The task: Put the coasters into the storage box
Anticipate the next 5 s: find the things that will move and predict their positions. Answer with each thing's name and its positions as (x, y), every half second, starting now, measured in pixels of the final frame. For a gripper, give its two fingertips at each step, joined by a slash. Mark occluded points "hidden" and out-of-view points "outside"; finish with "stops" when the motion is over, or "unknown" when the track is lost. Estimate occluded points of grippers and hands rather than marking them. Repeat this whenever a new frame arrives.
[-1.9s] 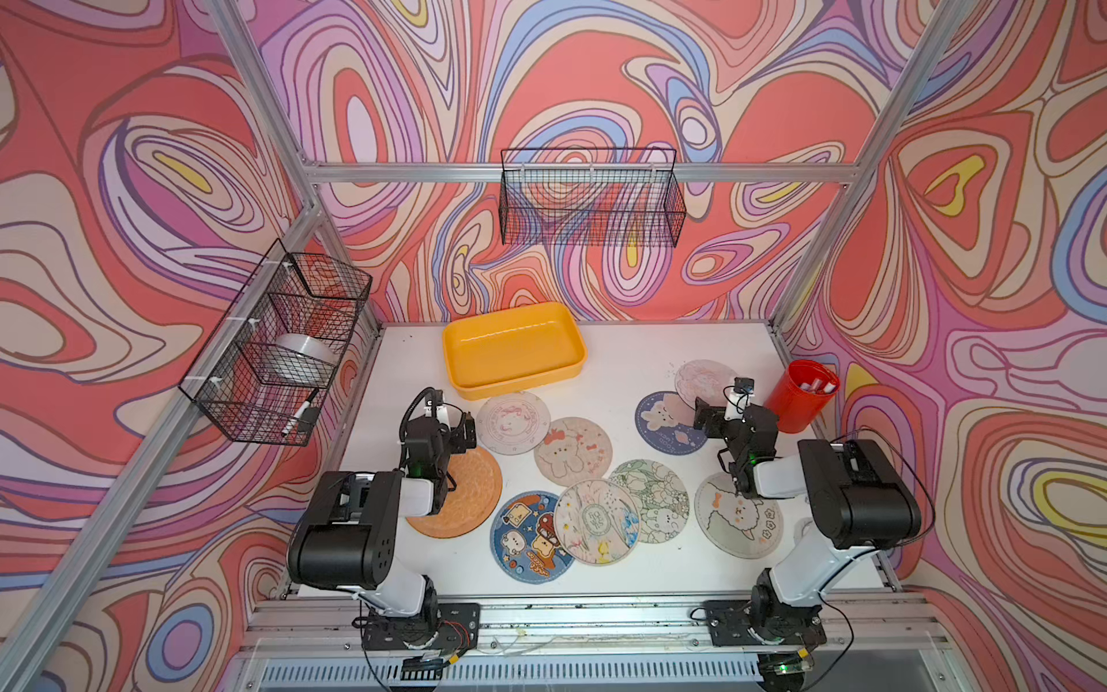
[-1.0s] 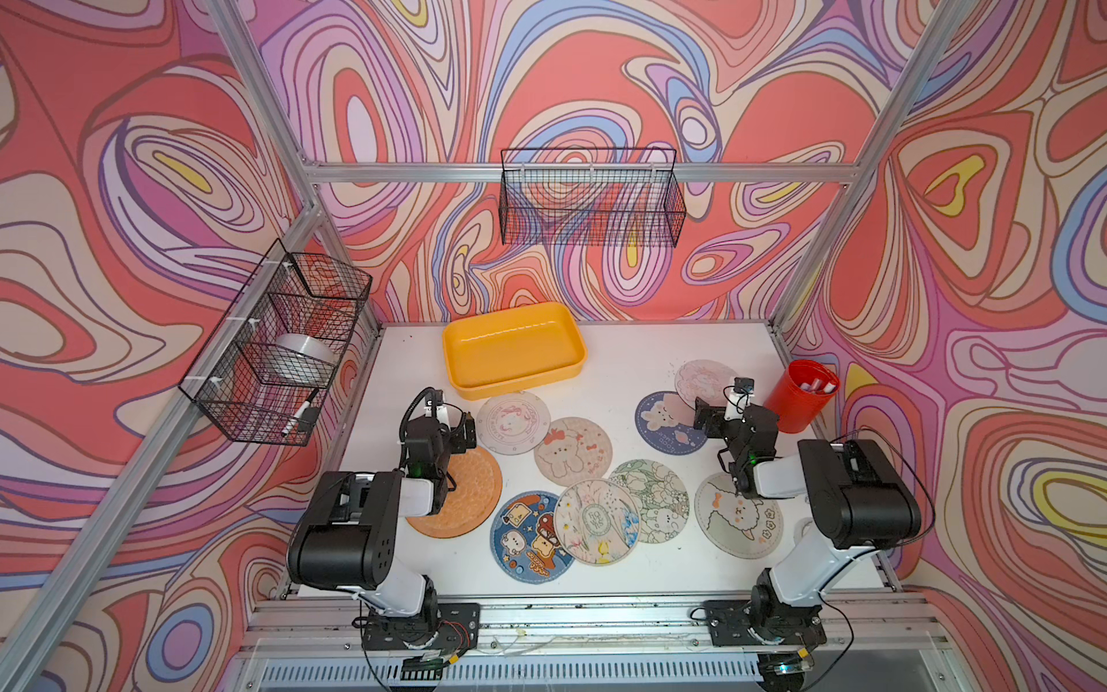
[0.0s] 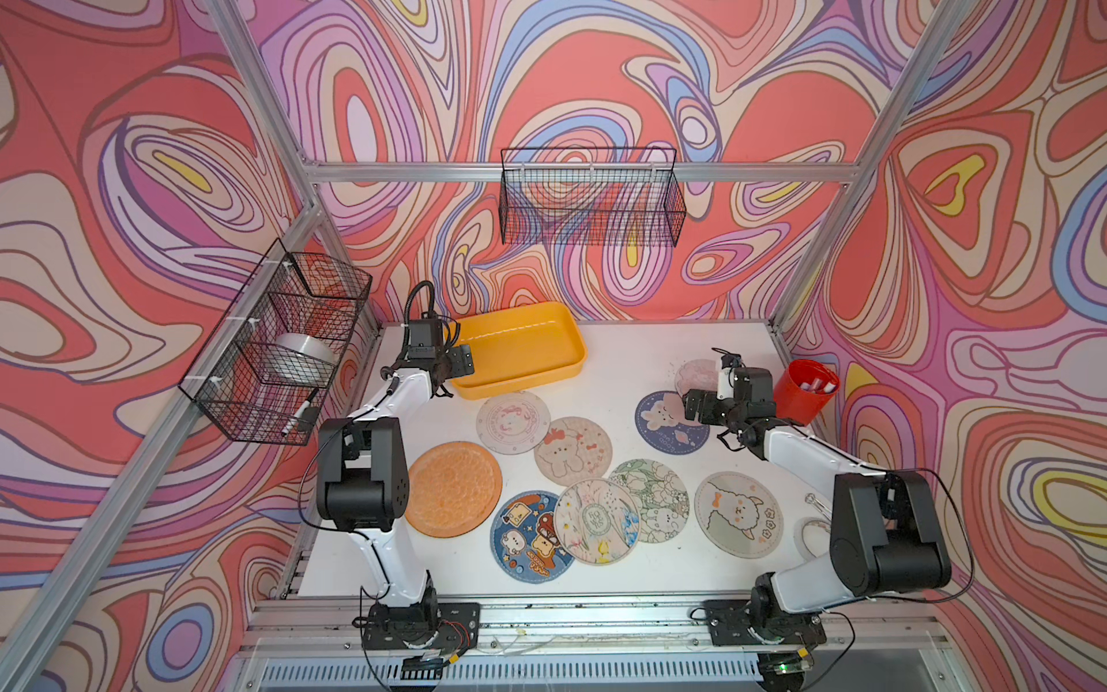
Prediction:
yellow storage box: (514, 349) (514, 349) (523, 350) (540, 353) (575, 358) (590, 358) stops
robot's left gripper: (431, 364)/(467, 357) (445, 379)/(467, 373) (456, 378)/(462, 376) (472, 371)/(474, 370) (513, 369)/(516, 369) (523, 372)/(525, 371) (526, 374)/(535, 372) (500, 390)/(537, 380) (507, 453)/(541, 446) (526, 455)/(550, 450) (536, 460)/(558, 455)
robot's right gripper: (684, 398)/(722, 401) (671, 395)/(708, 397) (668, 397)/(705, 399) (668, 398)/(705, 399) (668, 399)/(705, 400) (668, 399)/(705, 400) (668, 400)/(706, 402) (649, 415)/(685, 417) (611, 429)/(645, 428) (592, 446)/(627, 445) (594, 450)/(630, 450)

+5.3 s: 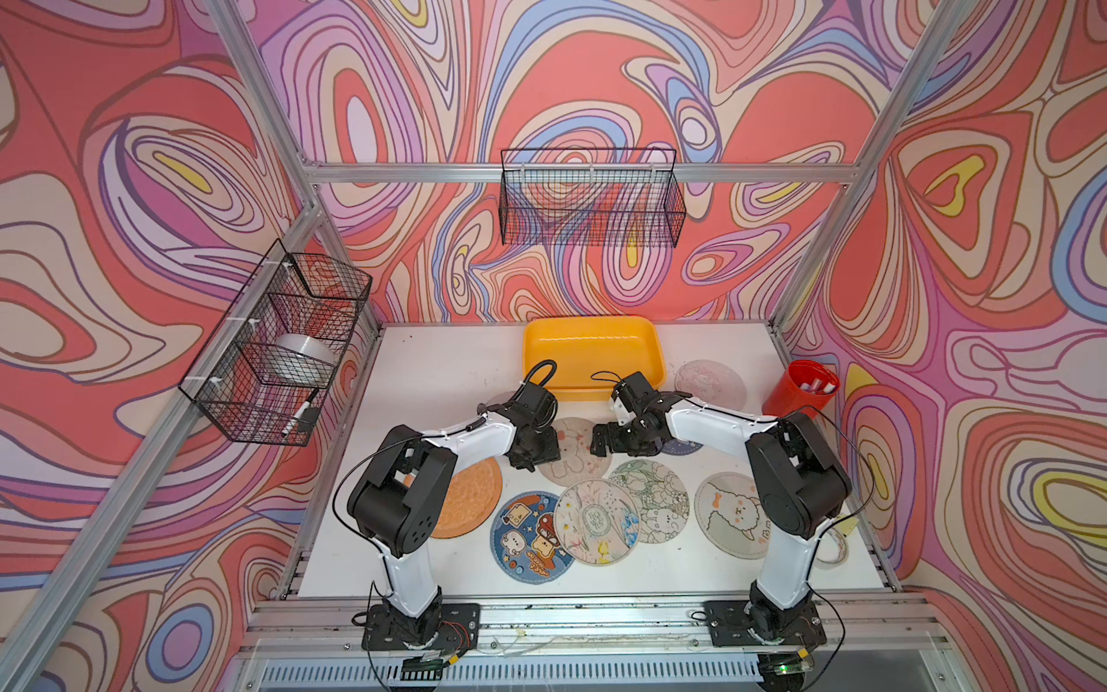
beige bunny coaster: (573, 452) (576, 451) (577, 449) (579, 444) (584, 425) (575, 372) (578, 358) (595, 358) (603, 365) stops
robot's left gripper: (536, 460)/(558, 455) (539, 457)/(559, 453) (543, 455)/(561, 451) (543, 454)/(562, 450) (535, 455)/(560, 450) (532, 453)/(560, 448) (532, 452)/(561, 447) (530, 452)/(560, 446) (529, 453)/(560, 447) (532, 459)/(564, 454) (554, 451)/(586, 448)
robot's right gripper: (592, 451)/(628, 451) (589, 448)/(621, 448) (590, 448)/(612, 448) (599, 450)/(601, 450) (604, 431)/(605, 431) (590, 374)/(591, 374) (575, 357)/(576, 357) (612, 356)/(621, 358) (617, 373)/(646, 377) (638, 393)/(670, 397) (678, 404)/(711, 412)

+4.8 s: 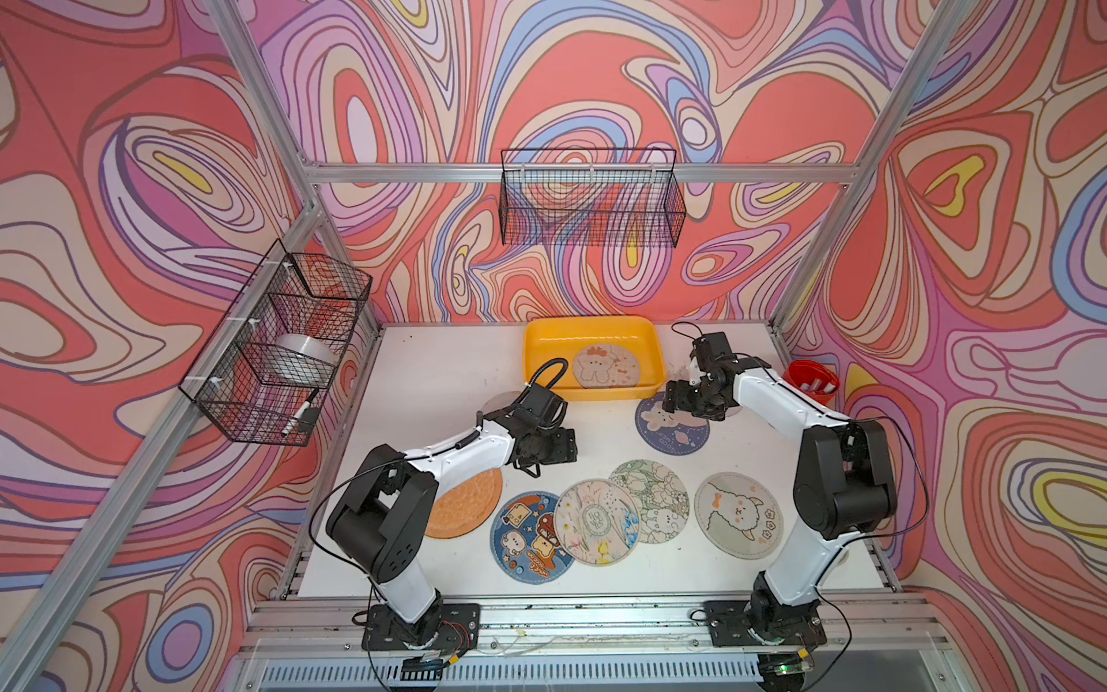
navy bunny coaster: (671, 422) (671, 422) (671, 422) (671, 422) (669, 424) (668, 425) (673, 412) (648, 371) (609, 349) (592, 360) (598, 363)
robot's left gripper: (544, 455)/(576, 451) (567, 445)/(599, 442) (580, 438)/(612, 437) (581, 440)/(612, 439) (580, 442)/(612, 440) (580, 442)/(612, 441) (570, 454)/(603, 453) (559, 456)/(593, 454) (546, 459)/(581, 456) (534, 457)/(569, 451) (530, 456)/(566, 450)
robot's right gripper: (664, 406)/(697, 412) (689, 412)/(720, 423) (688, 418)/(715, 431) (684, 412)/(709, 424) (687, 422)/(701, 430) (695, 431)/(696, 432) (700, 411)/(701, 412) (678, 356)/(679, 356) (614, 340)/(615, 341) (587, 352)/(588, 353) (610, 357)/(611, 358)

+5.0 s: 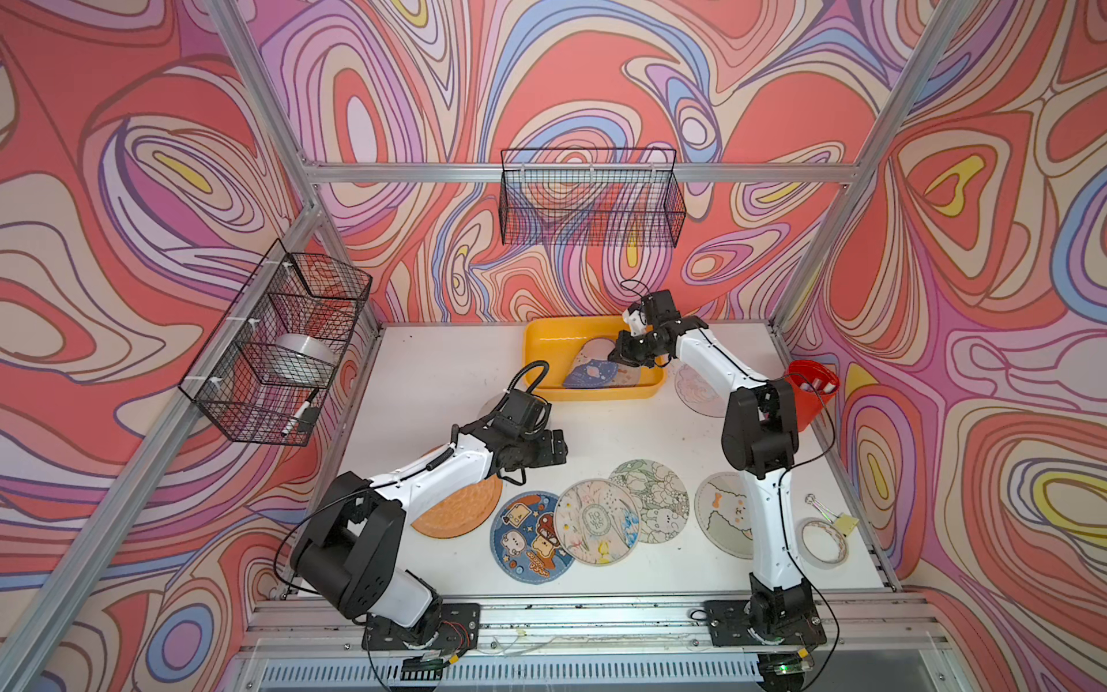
robot's left gripper: (530, 456)/(566, 450) (527, 456)/(563, 450) (500, 448)/(537, 439) (465, 413)/(498, 403) (473, 407)/(502, 401) (481, 413)/(507, 407) (486, 418)/(508, 413) (493, 423)/(503, 421) (497, 433)/(504, 432) (481, 422)/(511, 417) (487, 419)/(518, 414)
robot's right gripper: (610, 357)/(611, 358) (617, 363)/(637, 368) (617, 370)/(643, 375) (577, 402)/(604, 405) (571, 408)/(598, 411) (569, 407)/(596, 410) (561, 416)/(588, 418) (554, 432)/(581, 433) stops

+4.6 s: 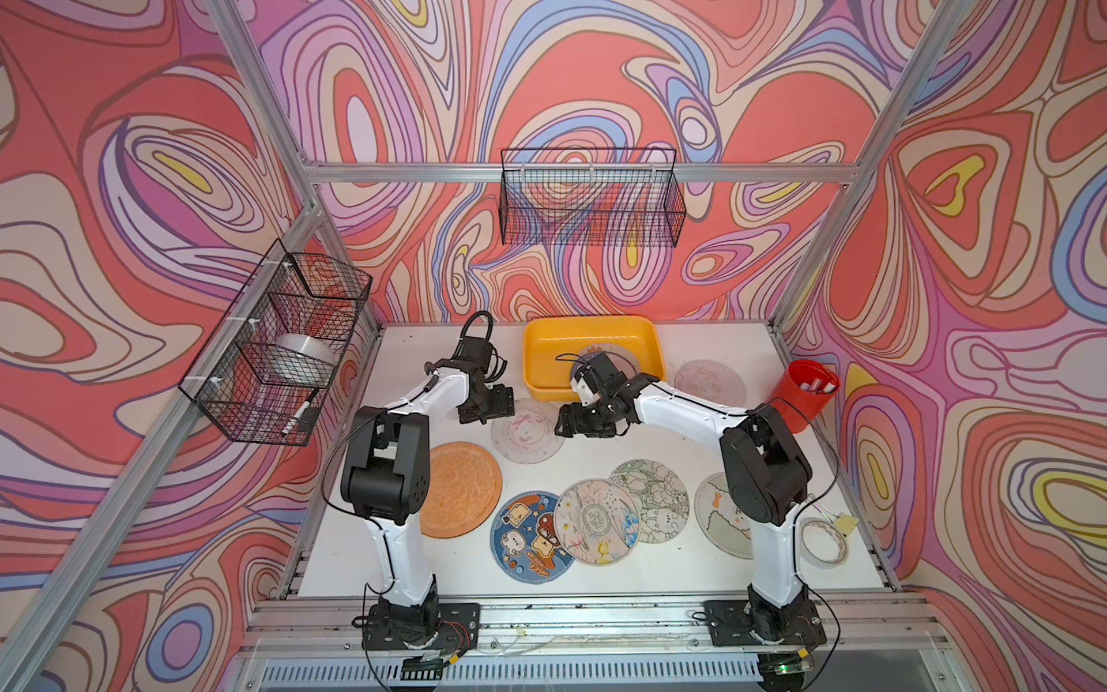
pale pink coaster: (526, 431) (531, 431) (539, 432) (547, 434) (547, 434) (547, 434) (548, 432) (549, 420) (552, 389) (562, 348) (584, 349)
robot's left gripper: (482, 417)/(513, 411) (489, 419)/(520, 414) (508, 432)/(536, 431) (507, 441)/(536, 440) (511, 437)/(536, 436) (512, 437)/(532, 435) (513, 437)/(531, 436) (511, 440)/(535, 438) (501, 438)/(533, 433) stops
robot's right gripper: (556, 432)/(584, 432) (556, 433)/(584, 433) (561, 434)/(589, 434) (565, 439)/(593, 438) (566, 439)/(589, 439) (568, 439)/(584, 439) (570, 439)/(580, 440) (574, 441)/(575, 442) (573, 411)/(574, 411) (567, 349)/(568, 349) (607, 347)/(608, 348)

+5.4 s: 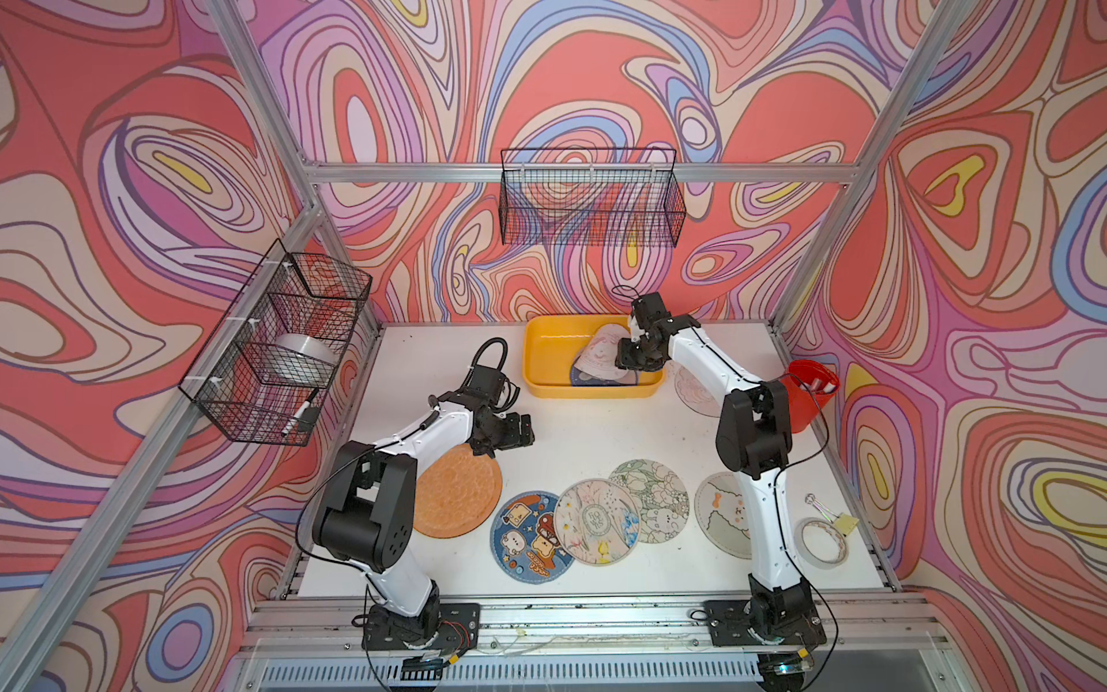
cream coaster with colorful doodles: (595, 521) (595, 521) (595, 521) (595, 521) (595, 521) (595, 521) (595, 521) (595, 521) (595, 520) (595, 511) (593, 477)
robot's left gripper: (498, 446)/(533, 439) (503, 445)/(538, 438) (523, 471)/(560, 466) (549, 510)/(579, 509) (548, 516)/(577, 516) (554, 517)/(580, 519) (555, 518)/(579, 520) (555, 519)/(578, 521) (555, 519)/(578, 521) (553, 518)/(581, 520) (541, 483)/(577, 481)
robot's right gripper: (616, 363)/(634, 365) (620, 367)/(645, 370) (625, 403)/(653, 408) (612, 474)/(641, 476) (613, 502)/(642, 502) (616, 509)/(643, 509) (613, 516)/(637, 515) (618, 513)/(641, 512) (615, 511)/(634, 510) (621, 509)/(622, 509) (604, 451)/(605, 451)

